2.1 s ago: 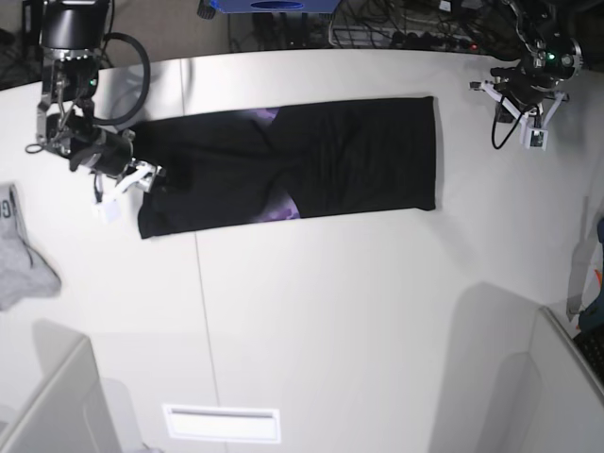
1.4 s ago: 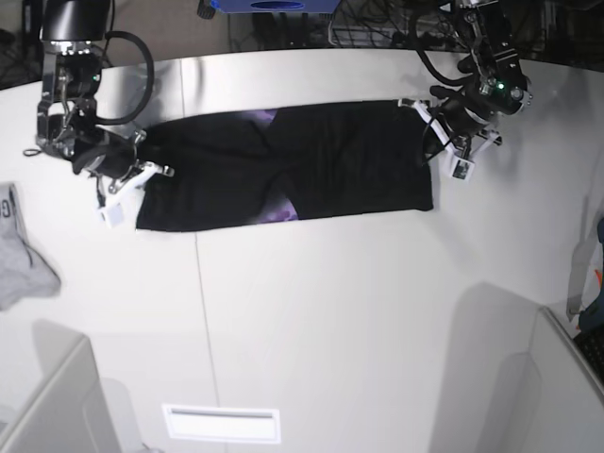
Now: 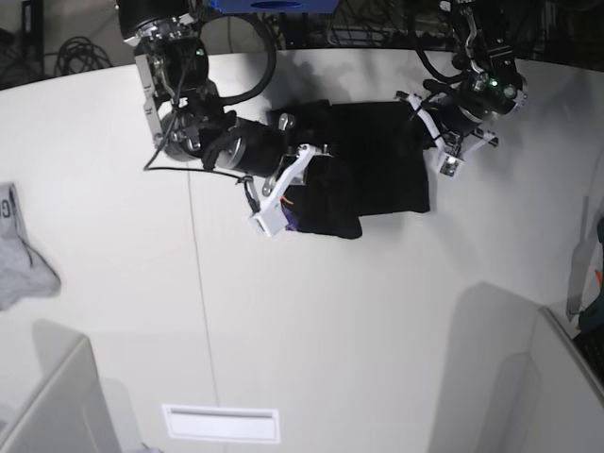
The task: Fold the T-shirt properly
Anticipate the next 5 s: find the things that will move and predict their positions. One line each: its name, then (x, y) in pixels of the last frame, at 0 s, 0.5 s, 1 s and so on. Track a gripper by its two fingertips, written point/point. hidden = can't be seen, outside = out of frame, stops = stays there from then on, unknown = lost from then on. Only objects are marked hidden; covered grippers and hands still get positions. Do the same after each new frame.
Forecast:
black T-shirt with sun print: (347, 165) (326, 178) (314, 185) (316, 184) (323, 181) (323, 181) (323, 181) (329, 177) (338, 173) stops
robot's left gripper: (413, 144)/(413, 144) (370, 168)/(370, 168) (403, 169)/(403, 169) (462, 115)/(462, 115) (498, 114)/(498, 114) (496, 115)/(496, 115) (496, 112)/(496, 112) (498, 113)/(498, 113) (500, 118)/(500, 118) (487, 120)/(487, 120) (448, 181)/(405, 171)
robot's right gripper: (340, 185)/(336, 185) (306, 208)/(302, 208) (300, 209)/(297, 208) (306, 212)/(302, 211) (329, 205)/(325, 204) (331, 209)/(327, 208) (339, 205)/(317, 202) (374, 176)/(349, 178) (442, 142)/(418, 157) (288, 229)/(288, 229) (256, 220)/(256, 220)

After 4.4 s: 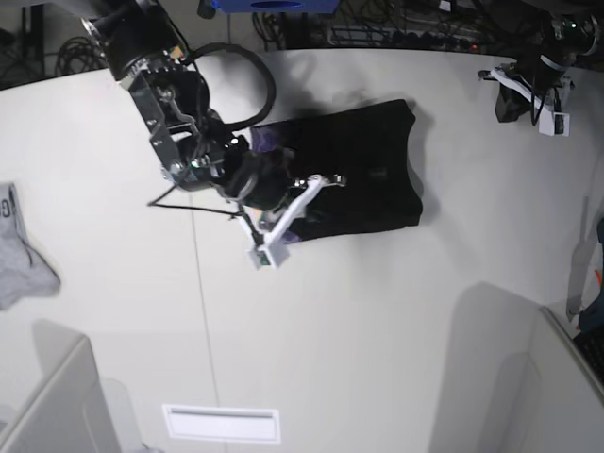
black T-shirt with sun print: (337, 173) (337, 173) (337, 173) (347, 168) (349, 153) (338, 166) (326, 178) (317, 188) (314, 185) (310, 179) (310, 179)
robot's left gripper: (499, 119)/(499, 119) (462, 173)/(424, 165) (406, 171)/(376, 174) (394, 177)/(389, 177) (376, 201)/(374, 196) (337, 213)/(336, 207) (326, 226)/(325, 220) (323, 224)/(322, 218) (323, 258)/(320, 225) (312, 295)/(308, 256) (439, 226)/(438, 225)
robot's right gripper: (328, 220)/(328, 220) (256, 219)/(256, 219) (236, 217)/(236, 217) (206, 217)/(206, 217) (172, 201)/(172, 201) (158, 177)/(158, 177) (140, 173)/(140, 173) (141, 171)/(141, 171) (141, 170)/(141, 170) (140, 172)/(140, 172) (121, 148)/(121, 148)

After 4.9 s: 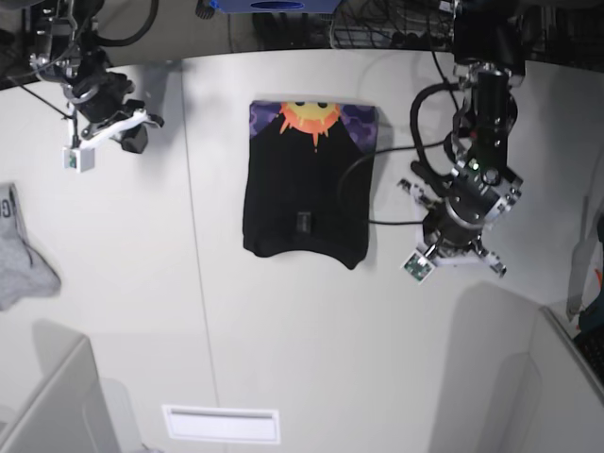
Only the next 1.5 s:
robot's left gripper: (428, 263)/(428, 262) (451, 40)/(451, 40) outside outside
robot's right gripper: (136, 157)/(136, 157) (67, 62)/(67, 62) outside outside

